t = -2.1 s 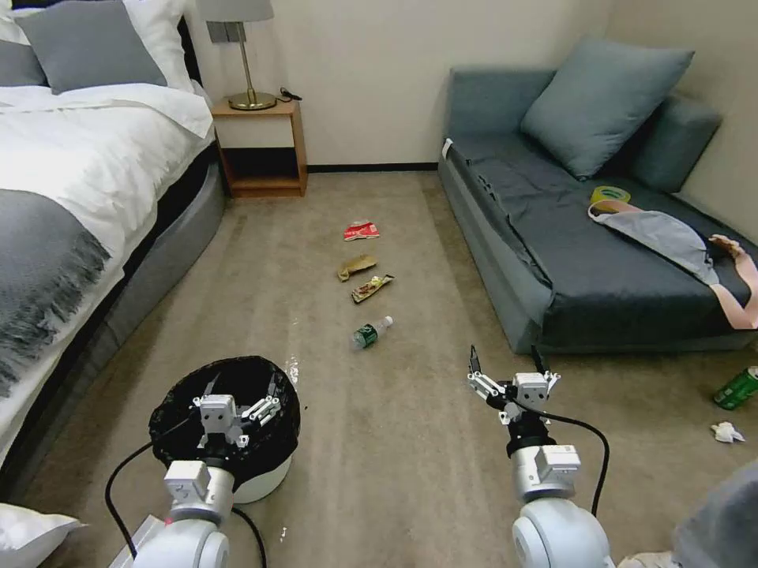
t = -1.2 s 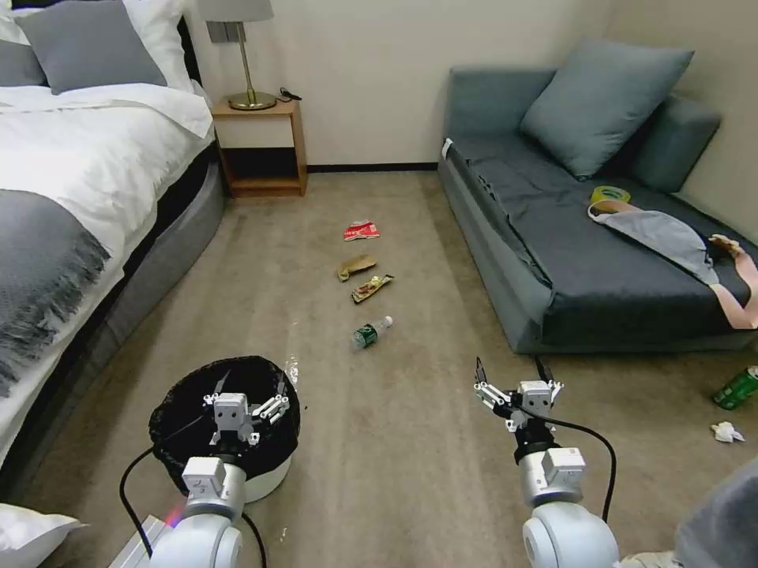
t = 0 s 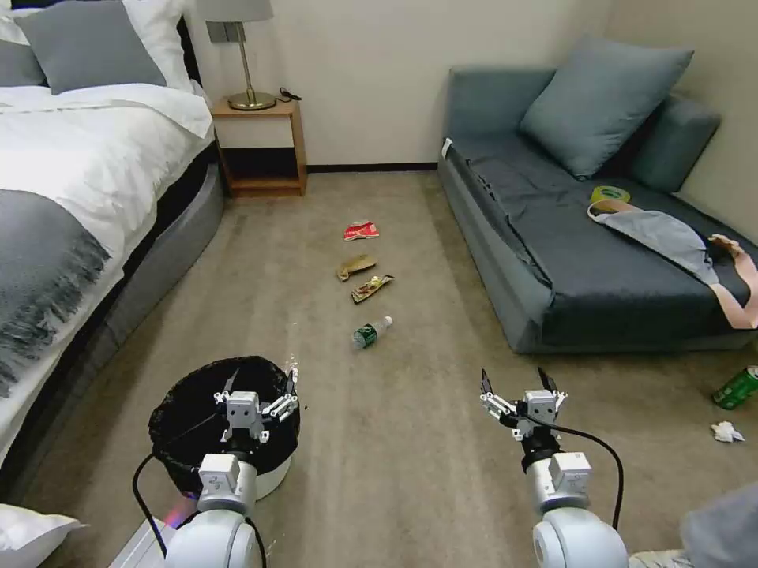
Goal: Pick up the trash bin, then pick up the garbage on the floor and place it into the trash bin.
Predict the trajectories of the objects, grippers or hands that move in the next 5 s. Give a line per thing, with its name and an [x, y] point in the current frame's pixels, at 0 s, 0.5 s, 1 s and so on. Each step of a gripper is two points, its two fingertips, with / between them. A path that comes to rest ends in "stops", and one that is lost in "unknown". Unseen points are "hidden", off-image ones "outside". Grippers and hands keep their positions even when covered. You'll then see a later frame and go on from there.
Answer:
robot's left gripper: [238, 375]/[292, 377] [238, 375]/[292, 377] [238, 375]/[292, 377] [238, 375]/[292, 377] [238, 375]/[292, 377] [223, 344]/[284, 340] [139, 383]/[205, 368] [128, 443]/[185, 418] [137, 464]/[192, 437] [152, 466]/[190, 445] [171, 451]/[179, 446]
robot's right gripper: [539, 372]/[484, 374] [538, 372]/[484, 374] [538, 372]/[484, 374] [539, 372]/[484, 373] [539, 371]/[484, 373] [566, 334]/[501, 331] [586, 320]/[517, 313] stops

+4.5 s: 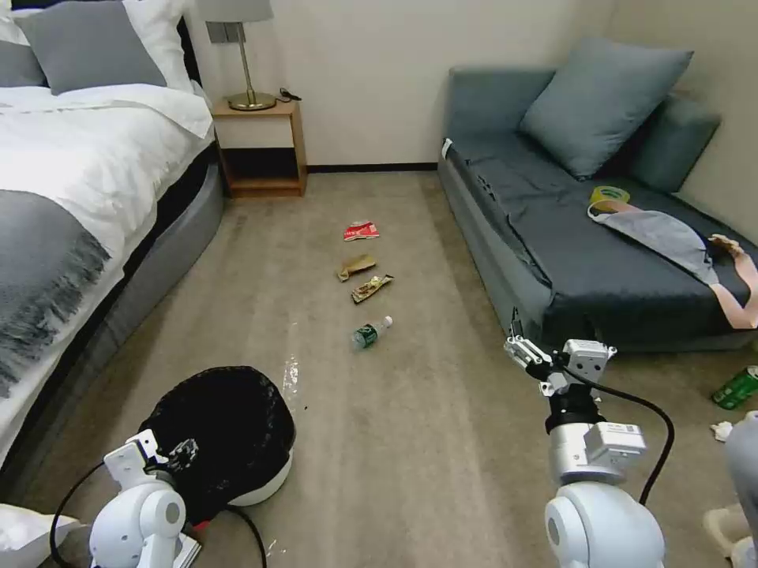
white trash bin with black liner: [219, 440] [227, 437] [231, 429] [221, 400] [214, 384] [213, 385] [211, 384] [209, 384] stops
plastic bottle with green label: [371, 334] [371, 334] [371, 334] [371, 334] [371, 334] [370, 342] [370, 363] [370, 387] [369, 404] [369, 419] [368, 434]
gold printed snack wrapper: [372, 288] [372, 288] [372, 288] [372, 288] [372, 288] [371, 295] [371, 311] [372, 327] [372, 339] [371, 349] [371, 360]
robot's left gripper: [152, 466]/[190, 445] [171, 451]/[179, 446] [174, 443]/[176, 442] [149, 387]/[151, 386] [141, 385]/[143, 384] stops
robot's right gripper: [584, 319]/[516, 313] [587, 319]/[519, 313] [593, 318]/[523, 312] [613, 283]/[542, 276] [606, 283]/[536, 278] [610, 282]/[539, 278] [604, 285]/[534, 280] [597, 285]/[529, 281] [590, 287]/[523, 285] stops

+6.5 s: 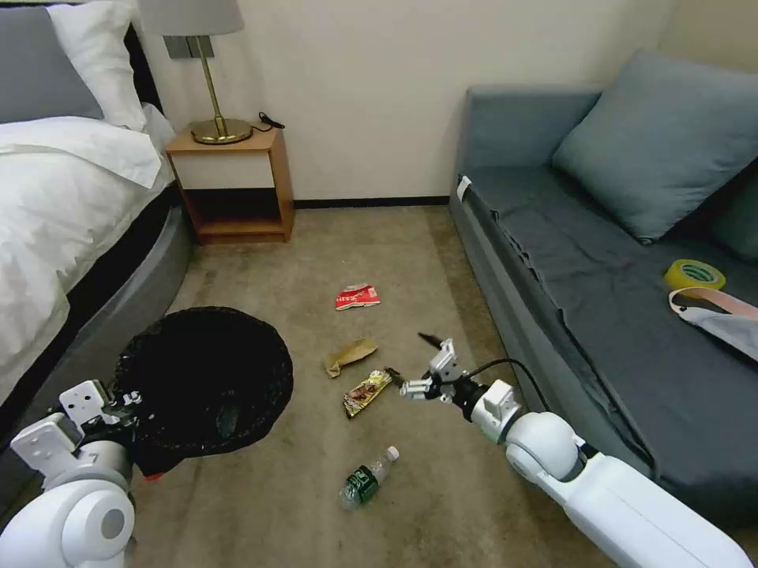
white trash bin with black liner: [203, 388] [194, 390] [185, 392] [174, 396] [172, 398] [170, 398] [169, 400] [172, 402] [183, 406] [195, 411] [207, 417]
plastic bottle with green label: [367, 479] [367, 479] [367, 479] [367, 479] [367, 479] [366, 479] [365, 475] [363, 468] [328, 430] [284, 384] [240, 338]
robot's left gripper: [132, 389]/[134, 388] [122, 393]/[124, 392] [109, 396]/[112, 394] [97, 402]/[99, 401] [95, 403]/[97, 402] [91, 406]/[94, 404] [90, 407]/[92, 405] [95, 407]/[97, 406] [117, 412]/[119, 411] [136, 416]/[138, 416] [136, 416]/[138, 415]
robot's right gripper: [427, 330]/[390, 361] [396, 377]/[393, 425] [392, 415]/[405, 460] [372, 437]/[389, 479] [361, 451]/[379, 493] [362, 452]/[379, 492] [365, 463]/[373, 483] [363, 460]/[366, 469] [382, 396]/[383, 407] [325, 324]/[320, 336] [257, 343]/[250, 355]

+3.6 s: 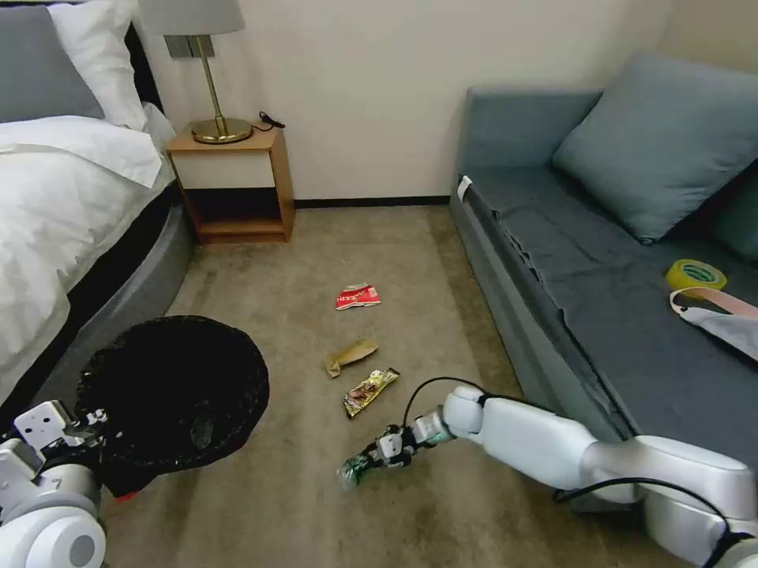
white trash bin with black liner: [173, 402] [185, 407] [197, 412] [207, 416] [204, 414] [202, 412] [203, 412] [203, 410] [203, 409] [197, 408] [195, 407]
plastic bottle with green label: [362, 466] [319, 421] [275, 375] [228, 346] [179, 377] [189, 381] hidden hidden hidden hidden hidden
robot's left gripper: [97, 407]/[99, 406] [123, 413]/[125, 412] [136, 417]/[138, 416] [137, 416]/[139, 415] [133, 416]/[135, 415] [131, 415]/[133, 414] [131, 415]/[133, 414] [130, 414]/[132, 413] [130, 411]/[132, 410] [124, 410]/[125, 409] [119, 410]/[121, 409]
robot's right gripper: [368, 453]/[371, 462] [372, 377]/[372, 388] [315, 322]/[310, 334] [248, 351]/[241, 364] [203, 382]/[196, 394] [216, 374]/[198, 405] [228, 351]/[196, 405] [290, 259]/[247, 302] [491, 221]/[432, 231] [545, 269]/[481, 269] [531, 295]/[467, 294]

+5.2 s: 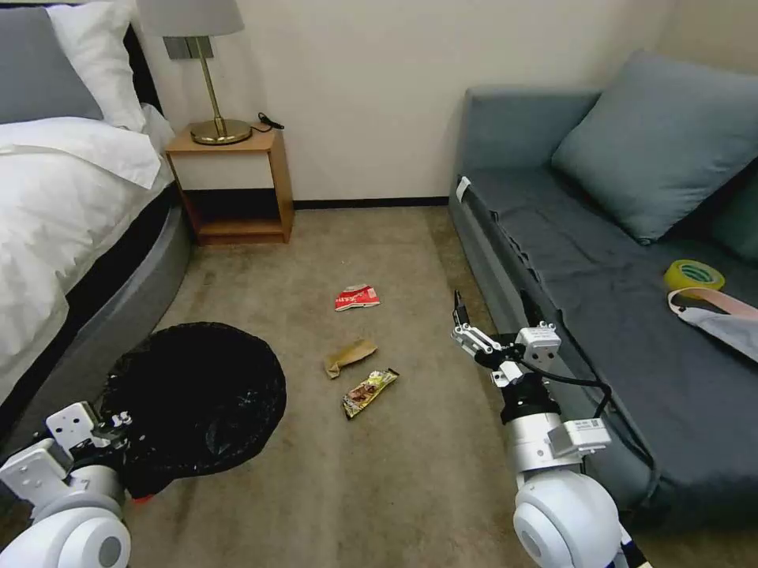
white trash bin with black liner: [194, 406] [195, 406] [193, 407] [192, 407] [190, 408] [188, 409] [185, 410] [179, 412] [178, 414] [172, 418] [168, 420]
gold printed snack wrapper: [370, 392] [367, 415] [368, 431] [367, 445] [368, 459] [368, 467] stops
robot's left gripper: [119, 410]/[121, 409] [122, 409]/[124, 408] [120, 410]/[121, 409] [119, 411]/[121, 410] [116, 412]/[118, 410] [114, 412]/[115, 411] [112, 415]/[114, 414] [104, 418]/[106, 417] [103, 420]/[105, 419] [95, 424]/[97, 423] [92, 428]/[94, 427]
robot's right gripper: [524, 297]/[461, 297] [519, 296]/[457, 298] [517, 298]/[455, 300] [515, 299]/[453, 302] [510, 301]/[449, 304] [498, 294]/[438, 301] [424, 293]/[379, 320] [364, 344]/[344, 388] [356, 406]/[363, 453] [346, 439]/[364, 482] [358, 449]/[375, 490]

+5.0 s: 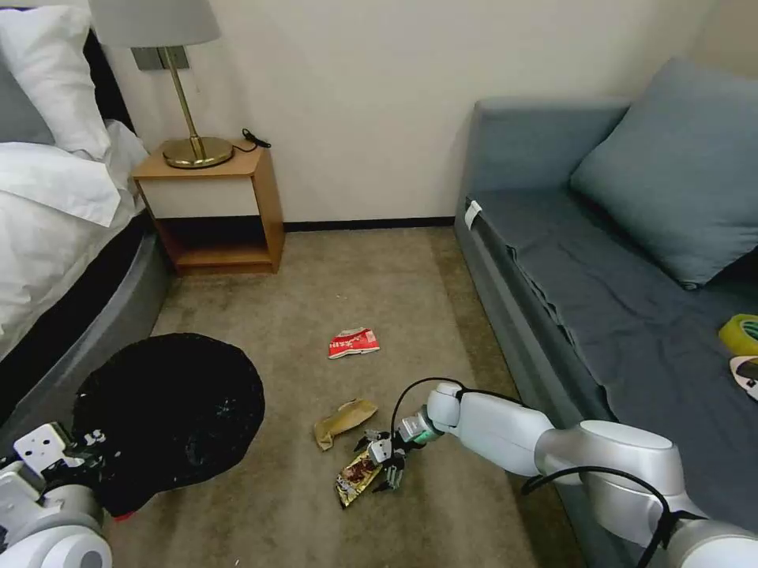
white trash bin with black liner: [168, 420] [172, 421] [173, 421] [176, 421] [176, 421] [176, 420] [176, 420] [176, 420] [187, 421] [193, 424] [195, 421]
gold printed snack wrapper: [367, 470] [367, 470] [367, 470] [367, 471] [367, 471] [367, 471] [367, 472] [354, 458] [359, 378] [304, 337] [210, 337]
robot's left gripper: [92, 428]/[94, 427] [96, 428]/[98, 427] [98, 428]/[100, 426] [102, 427]/[104, 426] [103, 427]/[105, 426] [101, 428]/[103, 426] [104, 426]/[106, 425] [103, 427]/[105, 426] [114, 426]/[116, 425] [122, 428]/[124, 427] [124, 424]/[126, 423]
robot's right gripper: [358, 449]/[375, 490] [358, 444]/[371, 480] [359, 448]/[369, 475] [365, 439]/[377, 472] [369, 443]/[380, 475] [370, 451]/[377, 472] [374, 462]/[374, 462] [366, 450]/[366, 450] [388, 382]/[388, 382] [311, 333]/[311, 333] [217, 348]/[217, 348]

